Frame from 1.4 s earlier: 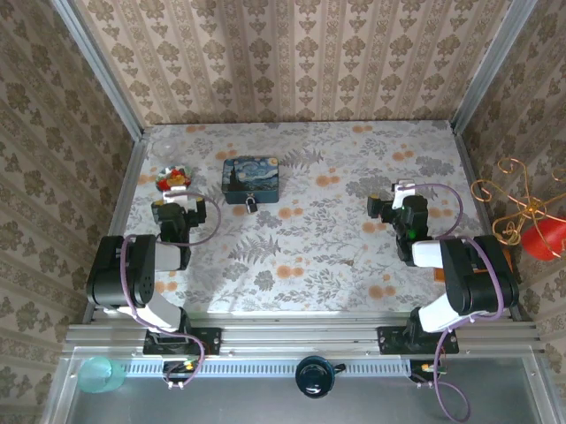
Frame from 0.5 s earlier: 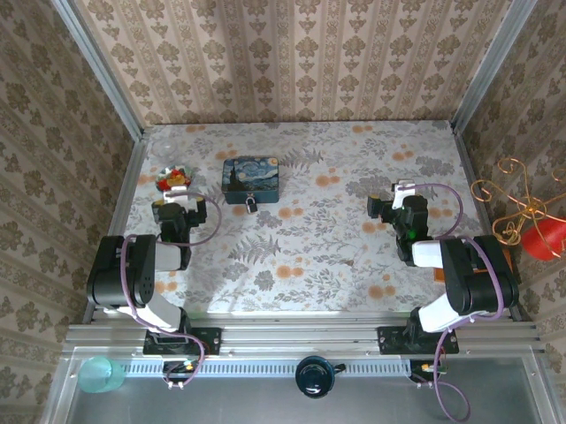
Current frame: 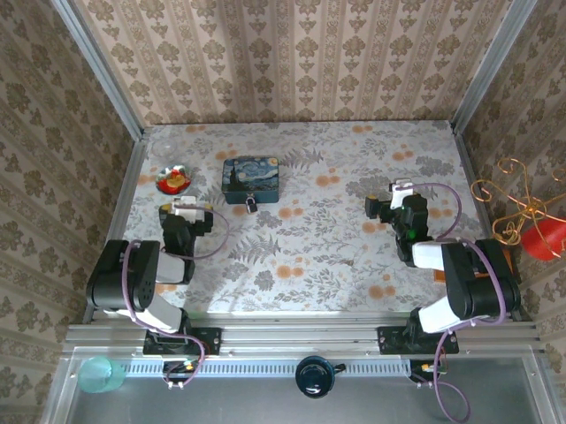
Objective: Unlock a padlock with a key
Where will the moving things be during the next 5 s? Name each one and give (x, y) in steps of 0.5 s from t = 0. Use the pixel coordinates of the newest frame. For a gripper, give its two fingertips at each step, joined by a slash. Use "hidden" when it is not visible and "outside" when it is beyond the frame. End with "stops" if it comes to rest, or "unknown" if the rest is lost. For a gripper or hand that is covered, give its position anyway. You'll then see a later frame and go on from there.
robot's left gripper: (172, 202)/(204, 202) (154, 184)/(189, 179) (142, 198)/(170, 180) (184, 202)/(210, 191) (189, 222)/(218, 217) (179, 224)/(208, 216) (172, 227)/(199, 215) stops
robot's right gripper: (373, 194)/(403, 191) (337, 195)/(366, 180) (336, 157)/(367, 152) (321, 171)/(350, 169) (275, 209)/(299, 207) (250, 212)/(270, 211) (240, 207)/(258, 206) (241, 204)/(259, 203) (285, 219)/(305, 217) (346, 250)/(365, 250) (346, 259)/(359, 260)

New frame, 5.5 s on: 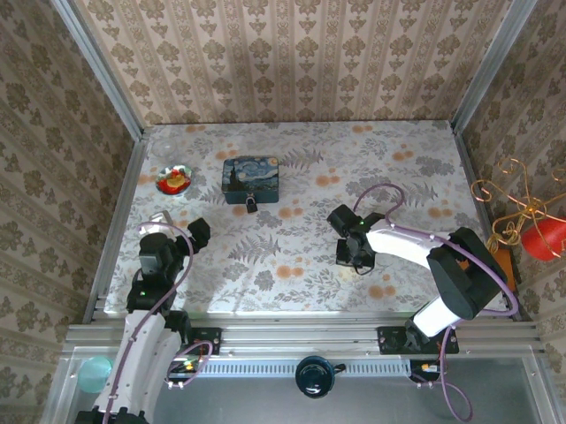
small silver key: (348, 262) hidden hidden hidden (272, 219) (271, 220) (271, 221) (271, 221) (270, 217) (267, 210) (264, 204)
robot's left gripper: (172, 229)/(199, 217) (202, 226)/(227, 219) (243, 209)/(263, 211) (256, 211)/(270, 210) (264, 210)/(271, 209) (265, 209)/(269, 208) (267, 205)/(269, 205) (269, 207)/(270, 207) (265, 206)/(265, 206) (259, 196)/(259, 196) (259, 192)/(259, 192)
robot's right gripper: (347, 261)/(349, 261) (320, 237)/(321, 238) (287, 212)/(287, 212) (274, 215)/(275, 215) (273, 215)/(273, 216) (273, 218)/(273, 218) (273, 220)/(274, 220) (273, 220)/(273, 220) (272, 209)/(277, 214) (270, 199)/(273, 205) (269, 198)/(271, 204)

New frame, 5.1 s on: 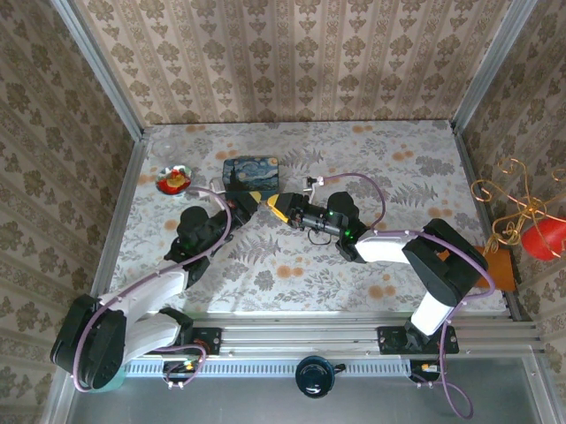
small silver key: (264, 204) (264, 204) (263, 205) (263, 205) (262, 206) (264, 207) (275, 213) (290, 219) (302, 228) (305, 232) (305, 233)
robot's left gripper: (259, 192)/(259, 192) (261, 192)/(261, 192) (261, 192)/(261, 192) (260, 192)/(260, 192) (259, 192)/(260, 192) (257, 196)/(261, 193) (229, 202)/(242, 196) (242, 207)/(262, 205) (242, 210)/(262, 208) (252, 203)/(268, 202) (246, 213)/(266, 210)
robot's right gripper: (268, 199)/(270, 204) (266, 200)/(268, 204) (265, 202)/(266, 204) (265, 202)/(266, 204) (265, 203)/(266, 204) (266, 205)/(266, 206) (278, 213)/(279, 213) (297, 217)/(298, 217) (307, 226)/(308, 226) (309, 230)/(310, 230) (310, 230)/(310, 230)

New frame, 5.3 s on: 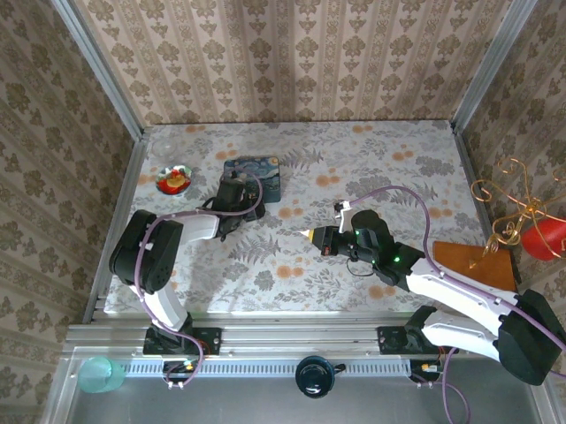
blue Starry Night tin box: (252, 179) (253, 179) (253, 179) (256, 186) (258, 198) (258, 204) stops
small silver key: (305, 233) (303, 234) (302, 236) (304, 236) (299, 235) (287, 233) (280, 232) stops
robot's left gripper: (244, 208)/(261, 203) (252, 200)/(261, 198) (261, 202)/(265, 201) (264, 206)/(267, 205) (266, 220)/(268, 219) (265, 224)/(267, 222) (266, 221)/(268, 219) stops
robot's right gripper: (309, 231)/(310, 231) (309, 232)/(309, 232) (308, 236)/(309, 236) (312, 232)/(313, 232) (302, 232)/(302, 232) (290, 229)/(290, 229) (284, 230)/(284, 231) (286, 229)/(286, 229) (282, 224)/(283, 224) stops

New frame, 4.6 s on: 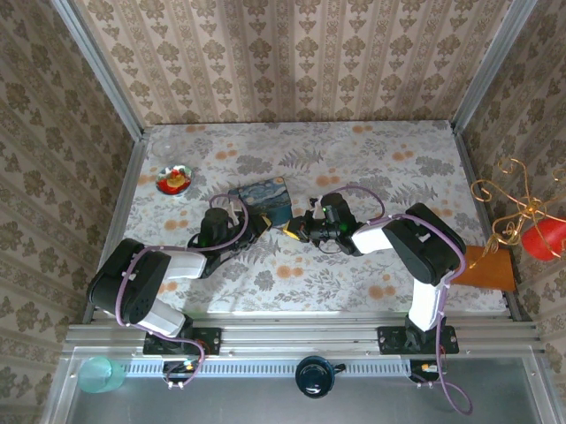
small silver key: (279, 229) (279, 228) (279, 228) (278, 229) (278, 229) (277, 228) (277, 228) (277, 228) (279, 231) (275, 238) (273, 247)
robot's right gripper: (283, 227)/(283, 228) (283, 225)/(283, 225) (283, 224)/(283, 225) (282, 226)/(283, 227) (282, 227)/(282, 228) (281, 227)/(281, 227) (279, 228)/(280, 228) (281, 227)/(281, 227) (283, 225)/(288, 228) (278, 241)/(286, 232) (276, 246)/(282, 235)

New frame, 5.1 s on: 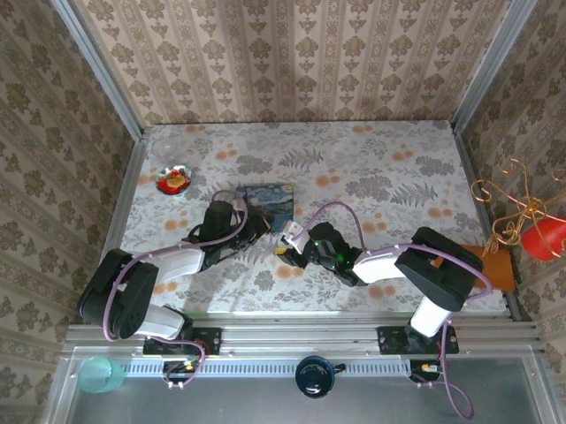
blue Starry Night tin box: (264, 208) (264, 210) (265, 209) (265, 209) (264, 210) (276, 211) (279, 211) (280, 210) (280, 209) stops
small silver key: (273, 248) (269, 239) (270, 238) (270, 238) (272, 236) (274, 237) stops
robot's left gripper: (269, 225)/(270, 224) (269, 229)/(271, 227) (270, 229)/(272, 227) (271, 229)/(272, 227) (270, 231)/(272, 229) (264, 231)/(272, 225) (246, 222)/(262, 211) (245, 202)/(269, 196) (238, 202)/(259, 195) stops
robot's right gripper: (276, 246)/(283, 234) (269, 239)/(276, 227) (271, 236)/(277, 227) (272, 235)/(274, 232) (271, 239)/(271, 238) (276, 240)/(276, 239) (277, 240)/(277, 239) (277, 239)/(277, 239) (279, 238)/(280, 238) (281, 242)/(286, 240) (275, 240)/(288, 234)

